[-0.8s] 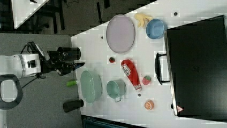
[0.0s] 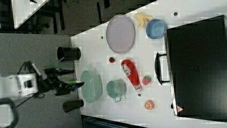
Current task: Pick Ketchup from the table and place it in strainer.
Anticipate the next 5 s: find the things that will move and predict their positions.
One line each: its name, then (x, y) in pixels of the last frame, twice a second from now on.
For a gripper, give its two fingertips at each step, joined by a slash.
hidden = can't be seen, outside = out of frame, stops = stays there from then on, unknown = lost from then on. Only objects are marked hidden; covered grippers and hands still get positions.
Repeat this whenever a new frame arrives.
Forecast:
red ketchup bottle: (131, 75) (131, 75) (131, 75) (131, 75) (131, 75) (129, 73) (119, 73) (99, 76) (79, 80) (80, 83) (81, 87)
black robot gripper: (84, 83)/(74, 71) (101, 77)/(92, 70) (117, 72)/(110, 69) (129, 72)/(124, 70) (139, 75)/(133, 74) (137, 73)/(132, 73) (128, 73)/(123, 72) (108, 76)/(102, 76) (88, 81)/(82, 81) (88, 85)/(83, 85) (88, 89)/(84, 89)

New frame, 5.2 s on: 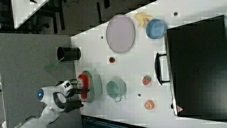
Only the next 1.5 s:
red ketchup bottle: (83, 88) (90, 87) stops
black robot gripper: (89, 91)/(85, 90) (92, 89)/(87, 90) (79, 84)/(71, 82) (72, 82)/(63, 76)

